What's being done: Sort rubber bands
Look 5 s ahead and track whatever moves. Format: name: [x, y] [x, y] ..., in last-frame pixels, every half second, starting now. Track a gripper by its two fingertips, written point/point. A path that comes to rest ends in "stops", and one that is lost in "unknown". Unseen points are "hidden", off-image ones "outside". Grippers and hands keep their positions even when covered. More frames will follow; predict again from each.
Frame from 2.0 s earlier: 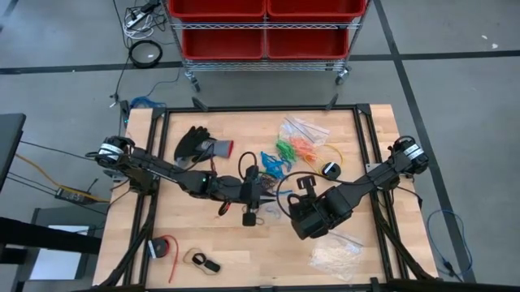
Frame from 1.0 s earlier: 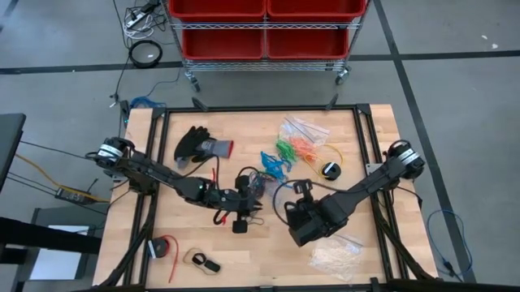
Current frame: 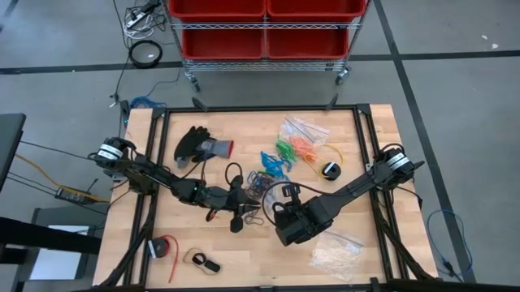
robot's left gripper: [260, 205]/[260, 208] [254, 184]/[255, 187] [250, 174]/[250, 176] [247, 166]/[249, 175] [255, 175]/[255, 179] [251, 170]/[251, 170] [252, 169]/[252, 171] [254, 172]/[254, 172] [271, 169]/[271, 170] [288, 181]/[288, 181] [291, 190]/[290, 190]

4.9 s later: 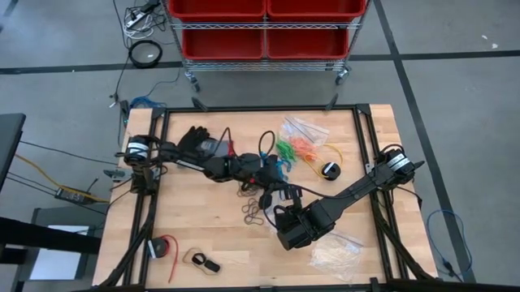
clear plastic zip bag: [278, 208] [278, 208] [278, 208] [278, 210] [278, 210] [279, 212] [280, 213] [282, 214] [285, 214] stops
robot's left gripper: [291, 188]/[291, 189] [294, 189]/[293, 190] [290, 193]/[290, 194] [289, 188]/[289, 190] [282, 195]/[282, 198] [281, 200]/[280, 203] [279, 204]/[278, 207] stops
robot's right gripper: [287, 213]/[287, 213] [287, 213]/[287, 213] [287, 213]/[287, 213] [288, 214]/[288, 214] [290, 213]/[290, 213] [290, 210]/[291, 206] [288, 210]/[291, 202] [294, 199]/[298, 192] [309, 182]/[314, 177] [324, 183]/[329, 180] [319, 168]/[321, 166]

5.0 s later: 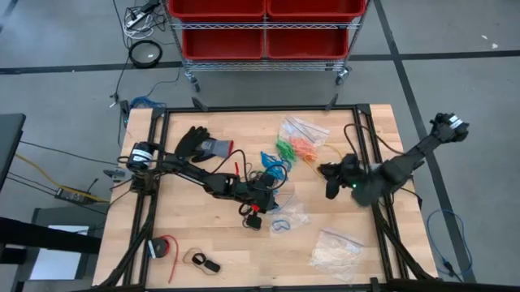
clear plastic zip bag: [288, 214] [288, 220] [286, 221] [284, 222] [280, 221] [279, 218] stops
blue rubber bands: [280, 225] [289, 234] [293, 235] [295, 236] [292, 236] [291, 234] stops
robot's left gripper: [278, 206]/[277, 208] [274, 205]/[274, 207] [267, 208]/[265, 211] [271, 206]/[269, 212] [269, 206]/[269, 211] [262, 197]/[263, 201] [268, 201]/[269, 206] [265, 195]/[266, 198] [264, 199]/[265, 203] [269, 204]/[270, 207] [270, 202]/[272, 205]
robot's right gripper: [319, 168]/[321, 166] [294, 178]/[295, 176] [289, 179]/[290, 176] [292, 209]/[292, 206] [290, 218]/[291, 215] [289, 214]/[289, 211] [287, 212]/[288, 209] stops

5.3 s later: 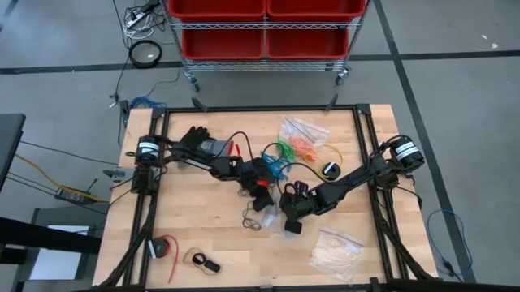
clear plastic zip bag: [278, 216] [272, 205] hidden hidden hidden hidden hidden hidden hidden hidden hidden
blue rubber bands: [288, 232] [267, 210] hidden hidden hidden hidden hidden hidden hidden hidden hidden
robot's left gripper: [273, 203]/[273, 204] [261, 191]/[261, 191] [263, 188]/[263, 188] [264, 191]/[264, 191] [265, 193]/[265, 193] [266, 190]/[266, 190] [269, 187]/[269, 187] [265, 194]/[265, 194] [265, 195]/[265, 195] [269, 192]/[269, 192] [268, 197]/[268, 197]
robot's right gripper: [285, 210]/[286, 207] [283, 202]/[284, 200] [286, 191]/[289, 185] [279, 193]/[282, 186] [276, 192]/[279, 186] [277, 194]/[280, 188] [279, 201]/[282, 197] [281, 190]/[281, 190] [278, 193]/[280, 190] [277, 197]/[280, 193] [284, 192]/[284, 192]

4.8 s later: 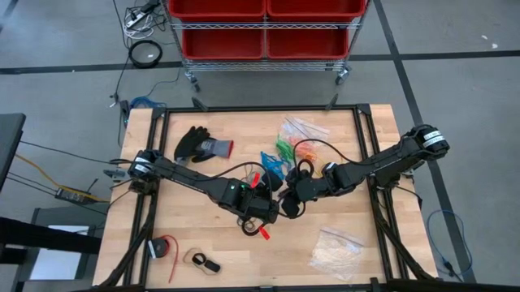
clear plastic zip bag: hidden [278, 216] [275, 214] hidden hidden hidden [284, 177] [288, 182] stops
robot's left gripper: [269, 191]/[269, 191] [273, 209]/[273, 209] [275, 206]/[275, 206] [275, 198]/[275, 199] [275, 200]/[275, 200] [273, 217]/[271, 220] [275, 207]/[272, 213] [262, 198]/[260, 203] [247, 197]/[247, 202] [250, 195]/[250, 200] [252, 198]/[252, 199]
robot's right gripper: [279, 196]/[279, 195] [281, 187]/[281, 187] [282, 188]/[283, 186] [283, 203]/[288, 197] [282, 201]/[283, 201] [287, 195]/[287, 195] [290, 177]/[290, 177] [298, 178]/[298, 178] stops

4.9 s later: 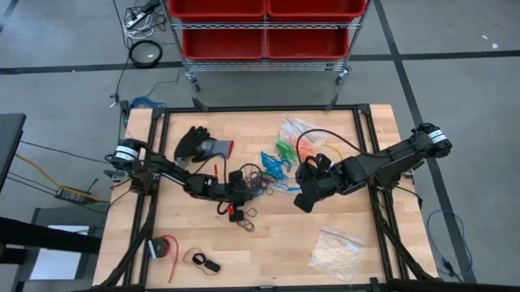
blue rubber bands: [253, 195] [256, 206] [268, 194] [278, 192] [277, 192] [276, 192] [277, 192] [283, 196] stops
robot's left gripper: [252, 197]/[252, 199] [254, 202]/[254, 202] [258, 195]/[258, 195] [270, 191]/[270, 191] [273, 189]/[273, 189] [273, 189]/[273, 189] [270, 187]/[269, 196] [260, 165]/[260, 171] [261, 162]/[261, 165] [264, 153]/[264, 157] [265, 154]/[265, 157]
robot's right gripper: [297, 181]/[297, 181] [297, 181]/[297, 181] [297, 181]/[297, 181] [289, 186]/[289, 186] [286, 186]/[286, 186] [286, 186]/[286, 186] [286, 187]/[286, 187] [296, 191]/[296, 191] stops

